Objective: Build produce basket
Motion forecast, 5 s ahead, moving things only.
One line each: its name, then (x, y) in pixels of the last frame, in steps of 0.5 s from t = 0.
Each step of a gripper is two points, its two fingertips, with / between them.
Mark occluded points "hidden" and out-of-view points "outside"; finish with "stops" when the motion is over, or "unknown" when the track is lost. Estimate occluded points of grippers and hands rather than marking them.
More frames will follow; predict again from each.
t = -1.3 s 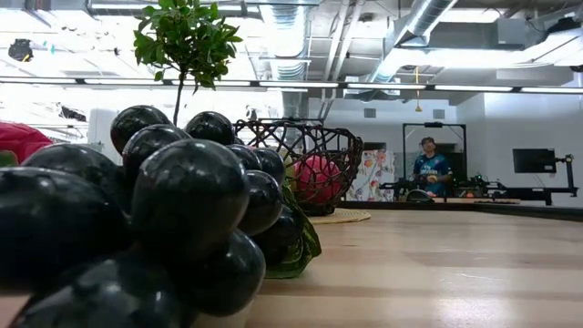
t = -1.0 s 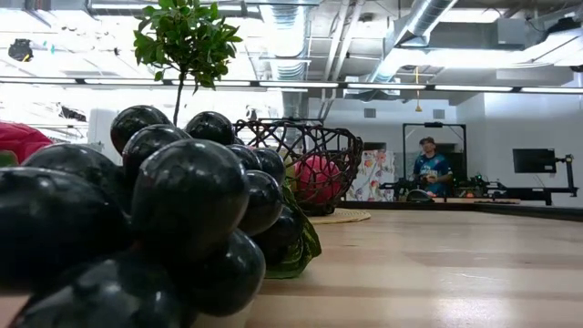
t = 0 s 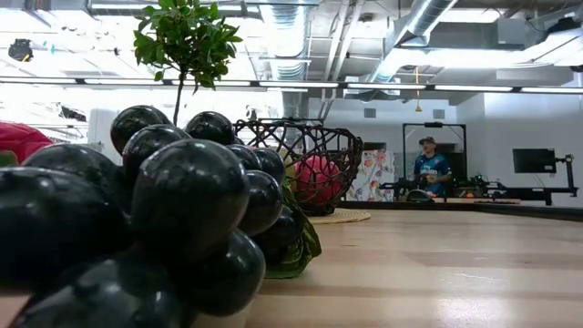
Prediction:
green lime: hidden hidden hidden hidden hidden hidden hidden hidden hidden (368, 186) (356, 193)
robot's right gripper: outside outside outside outside outside outside outside outside outside outside (415, 34)/(416, 62)

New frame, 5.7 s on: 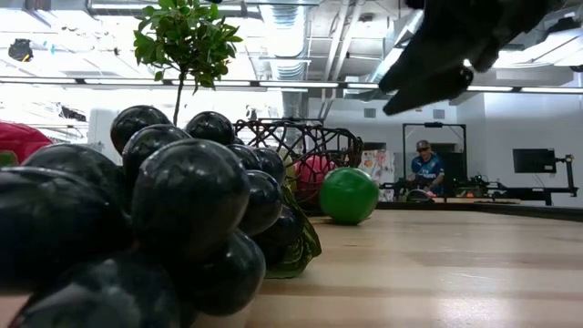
green lime: (349, 196) (343, 197) (341, 197) (355, 196) (432, 195) (540, 197) (581, 199) (581, 198) (535, 197) (527, 198) (551, 200)
robot's left gripper: outside outside outside outside outside outside outside (284, 1)/outside (293, 15)/outside (297, 17)/outside (297, 16)/outside
robot's right gripper: (381, 88)/(388, 109) (359, 108)/(383, 129) (338, 159)/(369, 169) (349, 169)/(381, 183) (405, 108)/(434, 142) (429, 136)/(440, 164) (513, 151)/(519, 168) outside outside/(555, 93) (504, 146)/(487, 148) (505, 160)/(480, 166)

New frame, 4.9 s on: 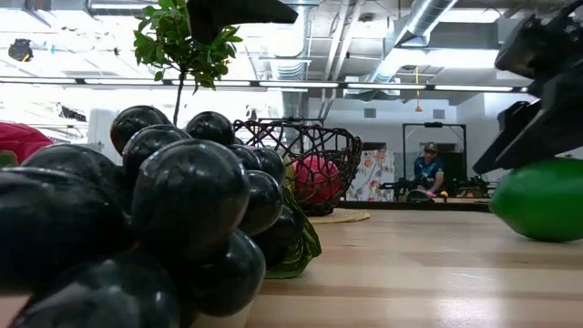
green lime: (553, 200) (544, 199) (555, 200) (563, 176) hidden hidden hidden hidden hidden hidden hidden
robot's left gripper: (297, 17)/outside (297, 16)/outside (297, 15)/outside (297, 15)/outside outside outside outside outside outside outside outside
robot's right gripper: (498, 165)/(477, 169) (513, 141)/(486, 153) (534, 222)/(514, 213) (535, 186)/(519, 194) outside outside outside outside outside outside outside

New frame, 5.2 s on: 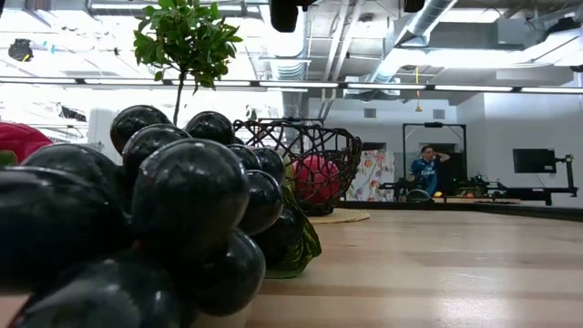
robot's left gripper: outside outside outside outside (258, 47)/(276, 33) (209, 116)/(227, 118) (226, 84)/(246, 69) outside outside outside outside
robot's right gripper: outside outside outside outside outside outside outside/(453, 9) outside/(470, 54) outside/(441, 16) outside/(433, 17) outside/(418, 22)

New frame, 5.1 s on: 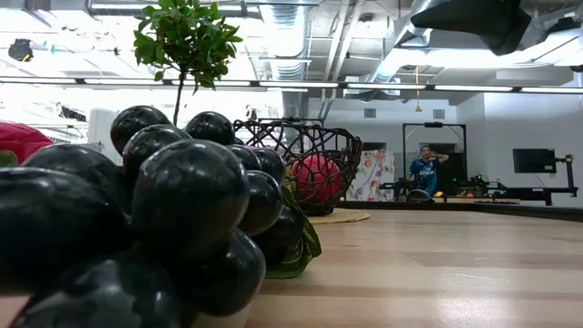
robot's right gripper: outside/(416, 23) outside/(409, 28) outside/(410, 27) outside/(411, 26) outside/(408, 27) outside/(391, 25) outside/(298, 31) (184, 93)/(235, 122) (204, 196)/(252, 194) (214, 157)/(252, 165) outside

